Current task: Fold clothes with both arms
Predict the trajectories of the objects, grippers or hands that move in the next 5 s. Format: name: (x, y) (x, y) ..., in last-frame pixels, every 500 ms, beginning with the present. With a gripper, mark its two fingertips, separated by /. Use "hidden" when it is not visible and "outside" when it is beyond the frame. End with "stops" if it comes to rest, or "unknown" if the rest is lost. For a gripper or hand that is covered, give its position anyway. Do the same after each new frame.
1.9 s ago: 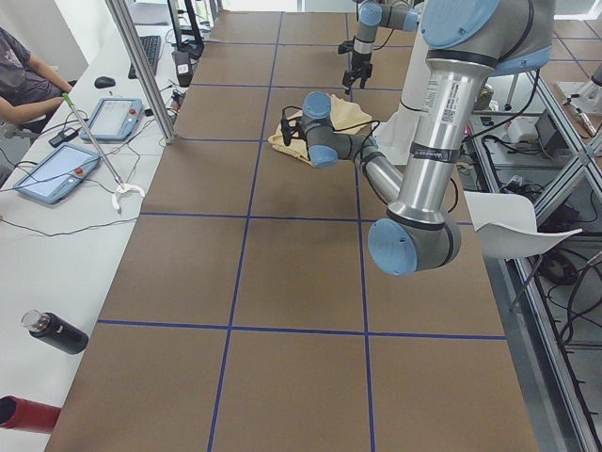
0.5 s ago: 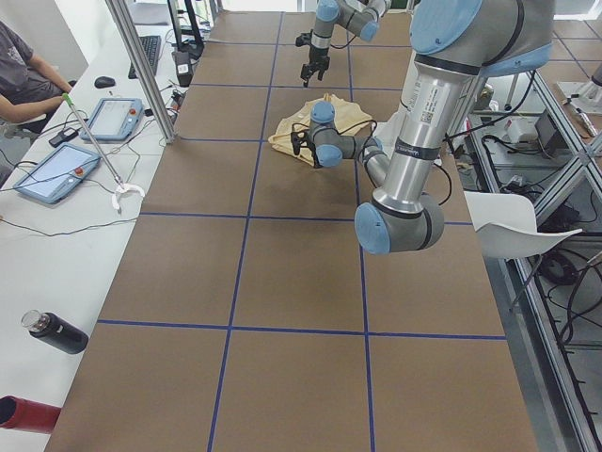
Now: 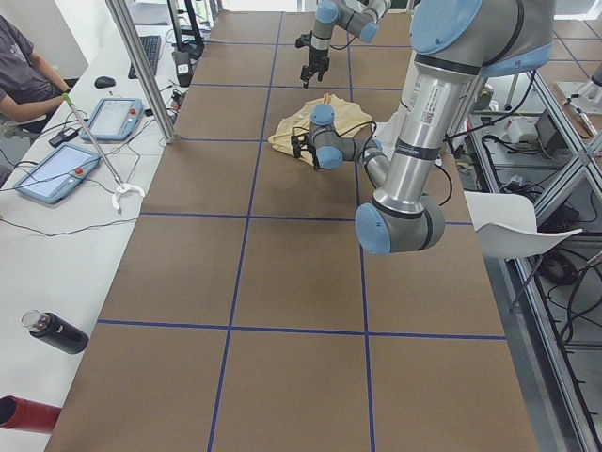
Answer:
pale yellow shirt: (321, 128) (315, 131) (309, 136) (301, 141) (294, 147) stops
robot's left gripper: (316, 169)/(315, 162) (307, 166)/(307, 166) (268, 160)/(268, 159) (238, 153)/(238, 153) (241, 156)/(241, 147) (252, 159)/(252, 146) stops
robot's right gripper: (306, 89)/(319, 82) (306, 89)/(319, 82) (306, 90)/(319, 83) (302, 96)/(315, 89) (305, 110)/(316, 103) (325, 126)/(325, 116) (336, 132)/(333, 126) stops

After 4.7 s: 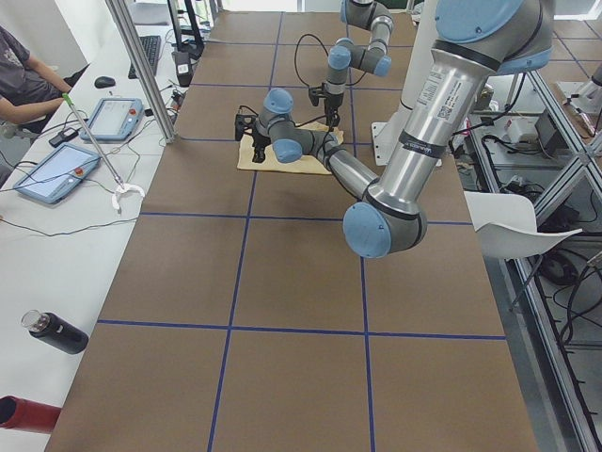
robot's right gripper: (331, 132)/(328, 126) (331, 131)/(330, 129) (330, 126)/(330, 126) (338, 133)/(338, 133) (331, 131)/(331, 128) (332, 132)/(337, 126) (335, 134)/(340, 130) (335, 135)/(339, 131) stops

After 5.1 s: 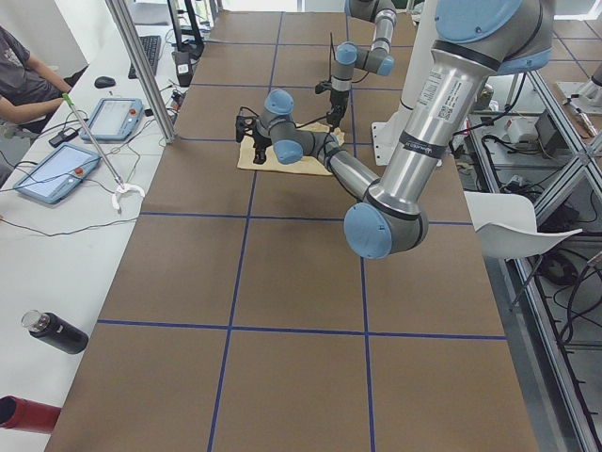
robot's left gripper: (256, 162)/(256, 148) (256, 162)/(256, 148) (256, 162)/(256, 148) (255, 161)/(256, 147) (256, 161)/(256, 147) (264, 156)/(262, 142) (311, 148)/(304, 130) (342, 157)/(334, 143) (346, 163)/(339, 152) (348, 167)/(342, 157) (346, 161)/(345, 161)
robot's right gripper: (333, 132)/(336, 130) (332, 133)/(338, 129) (333, 134)/(338, 130) (334, 134)/(337, 131) (335, 131)/(335, 131) (336, 125)/(336, 125) (341, 121)/(341, 121) stops

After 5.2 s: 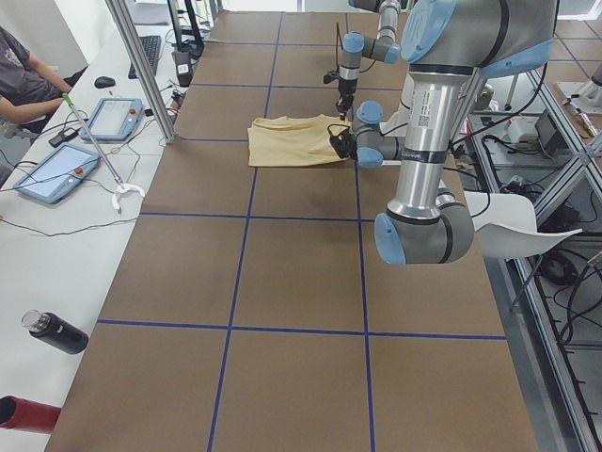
pale yellow shirt: (298, 141) (293, 141) (288, 141) (284, 141) stops
robot's left gripper: (347, 156)/(347, 155) (350, 134)/(350, 134) (302, 133)/(302, 132) (273, 140)/(273, 140) (254, 156)/(253, 154) (243, 165)/(236, 146) (243, 174)/(246, 151) (222, 215)/(238, 194) (203, 264)/(225, 241) (223, 290)/(242, 261) (214, 301)/(234, 272)
robot's right gripper: (343, 120)/(343, 120) (344, 107)/(344, 107) (306, 101)/(307, 101) (278, 109)/(278, 109) (256, 119)/(262, 117) (235, 100)/(251, 97) (245, 74)/(256, 68) (263, 39)/(267, 33) (274, 16)/(274, 8) (276, 11)/(277, 3) (289, 7)/outside

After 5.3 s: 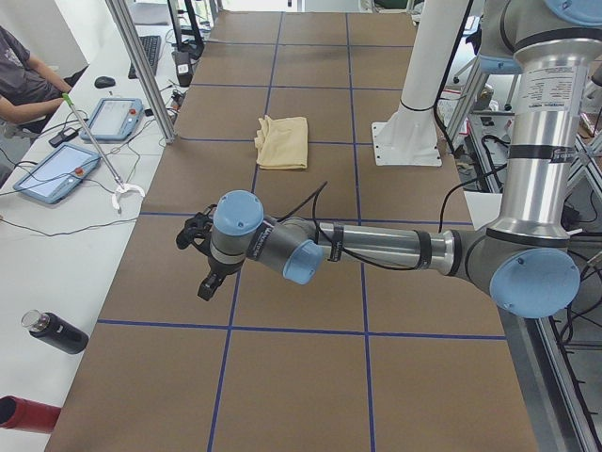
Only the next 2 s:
robot's left gripper: (210, 293)/(230, 265) (209, 287)/(230, 260) (206, 253)/(230, 229) (209, 235)/(235, 214) (210, 224)/(236, 204)

